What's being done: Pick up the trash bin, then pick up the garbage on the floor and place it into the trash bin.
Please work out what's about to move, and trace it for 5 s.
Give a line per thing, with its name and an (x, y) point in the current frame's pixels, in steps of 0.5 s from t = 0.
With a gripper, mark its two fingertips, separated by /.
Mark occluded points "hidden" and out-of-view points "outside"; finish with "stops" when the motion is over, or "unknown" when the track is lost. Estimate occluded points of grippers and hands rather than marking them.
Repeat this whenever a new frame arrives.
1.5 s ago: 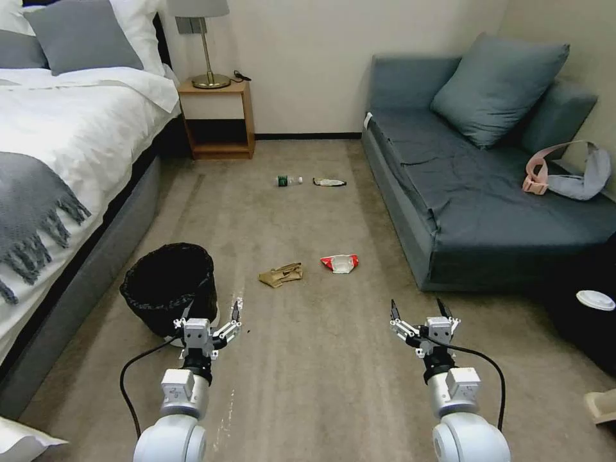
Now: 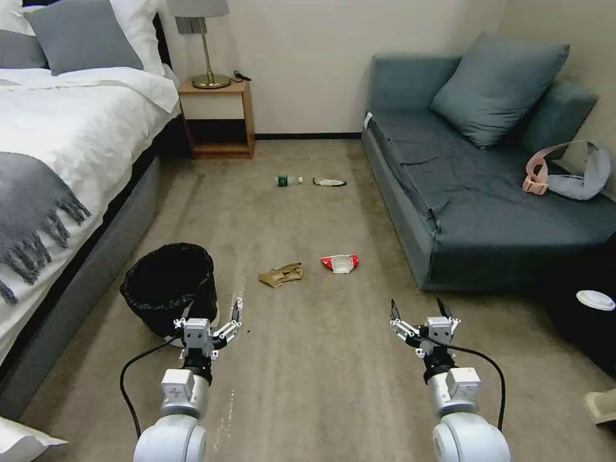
trash bin with black liner: (171, 294) (171, 294) (171, 294) (171, 294) (171, 294) (171, 294) (170, 295) (174, 298) (175, 296) (177, 295) (174, 279)
robot's left gripper: (194, 305)/(237, 307) (187, 298)/(231, 298) (115, 226)/(162, 216) (99, 252)/(146, 244) (89, 282)/(132, 277) (95, 293)/(137, 287) (113, 298)/(146, 293) (124, 297)/(137, 295) (134, 292)/(137, 292) (136, 288)/(139, 288) (131, 266)/(133, 266)
robot's right gripper: (438, 302)/(394, 304) (438, 301)/(394, 302) (425, 279)/(384, 270) (408, 276)/(368, 267) (415, 285)/(375, 280) (402, 290)/(364, 286) (398, 295)/(360, 292) (393, 296)/(355, 293) (390, 298)/(354, 294) (394, 306)/(359, 300) (401, 307)/(366, 300)

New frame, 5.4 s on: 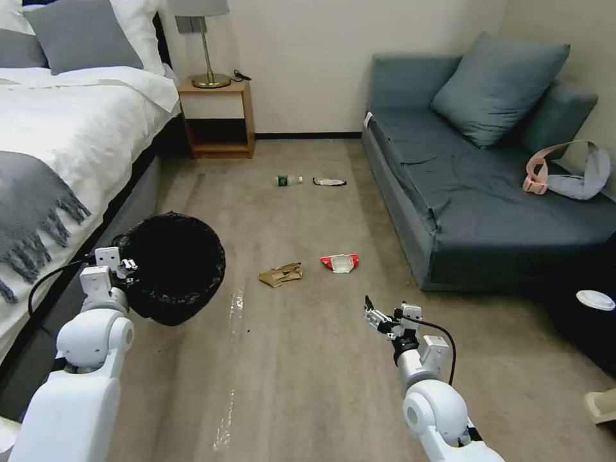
trash bin with black liner: (170, 269) (160, 279) (158, 282) (163, 285) (163, 286) (161, 287) (168, 282) (157, 284) (147, 285) (148, 289) (151, 291)
crumpled brown paper bag: (281, 275) (281, 275) (280, 282) (279, 295) (277, 316) (275, 341) (273, 366) (272, 382) (271, 388) stops
red and white wrapper: (340, 263) (340, 263) (341, 269) (342, 282) (345, 299) (346, 321) (348, 345) (350, 358) (351, 364) (351, 364) hidden
plastic bottle with green label: (288, 181) (288, 181) (287, 184) (287, 191) (286, 198) (284, 209) (284, 219) (283, 226) stops
yellow and white snack wrapper: (329, 182) (329, 182) (329, 185) (330, 192) (331, 200) (332, 210) (333, 220) (333, 227) stops
robot's left gripper: (122, 255)/(124, 255) (116, 262)/(118, 261) (115, 265)/(117, 265) (121, 268)/(123, 268) (121, 270)/(123, 269) (120, 269)/(122, 269) (128, 265)/(130, 265) (124, 266)/(126, 266) (102, 265)/(104, 265) (98, 271)/(101, 271) (109, 273)/(111, 273)
robot's right gripper: (404, 304)/(367, 299) (396, 306)/(360, 302) (393, 309)/(358, 304) (392, 311)/(357, 307) (385, 314)/(350, 311) (380, 315)/(346, 312) (379, 318)/(345, 316) (367, 298)/(335, 307) (292, 307)/(275, 333) (279, 353)/(267, 384) (286, 373)/(277, 399)

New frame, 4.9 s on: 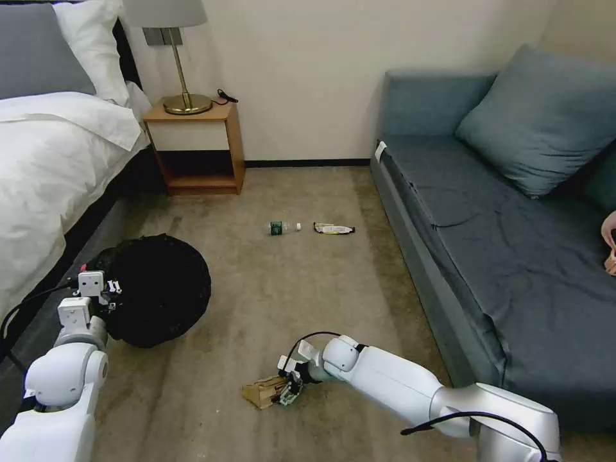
trash bin with black liner: (151, 290) (152, 295) (156, 296) (159, 296) (166, 291) (178, 294) (184, 297) (177, 297) (173, 298) (169, 310) (171, 314)
crumpled brown paper bag: (271, 389) (273, 384) (275, 336) (264, 273) (213, 265) (195, 277) (180, 281) (180, 304) (184, 317) (180, 329) (182, 332)
robot's left gripper: (109, 273)/(111, 273) (109, 278)/(111, 278) (108, 279)/(110, 278) (120, 281)/(122, 281) (128, 271)/(130, 271) (143, 277)/(145, 277) (149, 278)/(151, 278) (141, 278)/(143, 278) (136, 280)/(138, 280) (132, 292)/(134, 291) (133, 296)/(135, 296)
robot's right gripper: (283, 372)/(273, 401) (288, 377)/(283, 389) (294, 371)/(294, 371) (265, 269)/(265, 269) (201, 272)/(201, 272) (200, 290)/(200, 291) (192, 284)/(181, 294) (203, 282)/(178, 310) (275, 295)/(255, 323) (344, 332)/(328, 361) (355, 351)/(339, 379)

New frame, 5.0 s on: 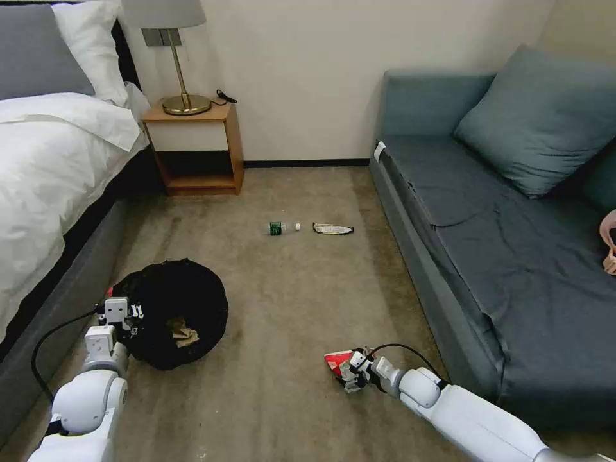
trash bin with black liner: (171, 314) (172, 317) (174, 319) (177, 322) (184, 321) (189, 315) (184, 313) (178, 310) (176, 310) stops
crumpled brown paper bag: (182, 332) (183, 336) (184, 339) (186, 341) (193, 340) (199, 336) (191, 334) (184, 333) (181, 334) (182, 336) (181, 339)
red and white wrapper: (350, 365) (350, 365) (349, 353) (344, 335) (274, 312) (193, 301) (193, 302) (193, 303) (193, 304) stops
robot's left gripper: (133, 296)/(135, 296) (136, 300)/(138, 300) (136, 301)/(138, 301) (139, 304)/(141, 304) (147, 302)/(149, 302) (153, 297)/(155, 297) (156, 298)/(158, 298) (143, 293)/(145, 293) (138, 293)/(140, 293) (132, 297)/(134, 297) (134, 298)/(136, 298)
robot's right gripper: (355, 351)/(339, 379) (354, 352)/(339, 374) (351, 355)/(346, 361) (341, 337)/(341, 337) (269, 275)/(268, 275) (183, 307)/(183, 307) (202, 305)/(191, 316) (257, 273)/(229, 294) (347, 259)/(317, 269) (351, 280)/(322, 289) (354, 285)/(325, 294)

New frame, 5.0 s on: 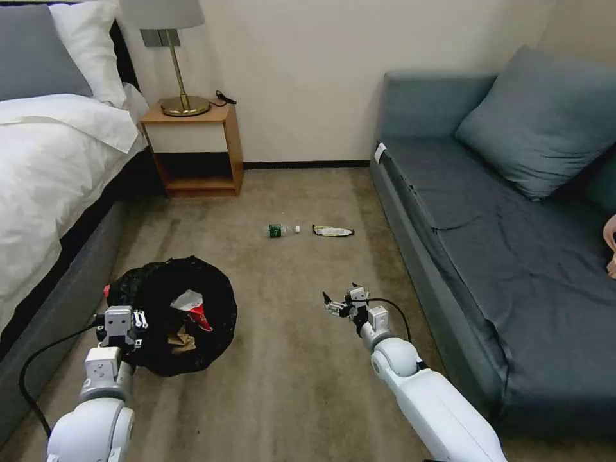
trash bin with black liner: (175, 315) (171, 317) (169, 320) (164, 323) (164, 322) (161, 323) (161, 325) stops
crumpled brown paper bag: (181, 339) (178, 341) (177, 344) (172, 346) (172, 346) (169, 346) (169, 348) (171, 348) stops
red and white wrapper: (193, 308) (190, 311) (188, 314) (182, 317) (183, 316) (179, 317) (179, 319) (181, 319) stops
plastic bottle with green label: (281, 231) (280, 242) (279, 258) (277, 281) (275, 305) (272, 331) (271, 343) stops
yellow and white snack wrapper: (333, 231) (334, 242) (336, 259) (340, 280) (343, 304) (346, 328) (347, 340) hidden hidden (347, 340) (347, 340)
robot's left gripper: (134, 298)/(136, 298) (131, 301)/(133, 301) (129, 306)/(131, 306) (125, 309)/(127, 309) (124, 308)/(126, 308) (121, 309)/(123, 309) (123, 310)/(125, 310) (123, 312)/(125, 311) (127, 312)/(129, 311) stops
robot's right gripper: (354, 285)/(325, 294) (352, 289)/(323, 298) (351, 292)/(321, 303) (345, 296)/(317, 309) (336, 296)/(309, 311) (324, 297)/(299, 315) (298, 292)/(278, 316) (279, 311)/(265, 341) (283, 330)/(273, 361) (278, 342)/(271, 367) (276, 352)/(273, 361)

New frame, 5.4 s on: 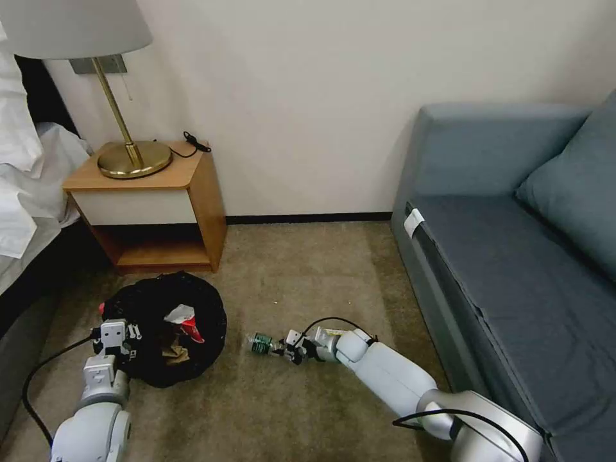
trash bin with black liner: (166, 328) (170, 323) (174, 319) (177, 317) (175, 319) (170, 325) stops
crumpled brown paper bag: (175, 351) (178, 347) (182, 342) (185, 340) (184, 342) (180, 349) stops
red and white wrapper: (185, 321) (188, 317) (193, 313) (195, 311) (191, 313) (186, 319) stops
plastic bottle with green label: (269, 346) (235, 307) (205, 288) (189, 308) (186, 332) (182, 339) stops
robot's left gripper: (128, 314)/(130, 314) (133, 308)/(135, 308) (137, 301)/(139, 301) (140, 300)/(142, 300) (141, 305)/(143, 305) (132, 311)/(135, 311) (135, 311)/(137, 311) stops
robot's right gripper: (279, 344)/(276, 349) (254, 291)/(250, 296) (210, 299)/(206, 306) (214, 299)/(204, 315) (233, 293)/(214, 326) (316, 301)/(299, 330) (360, 330)/(348, 360) (364, 327)/(352, 356) (361, 327)/(349, 355) (358, 323)/(346, 351) (360, 320)/(348, 347)

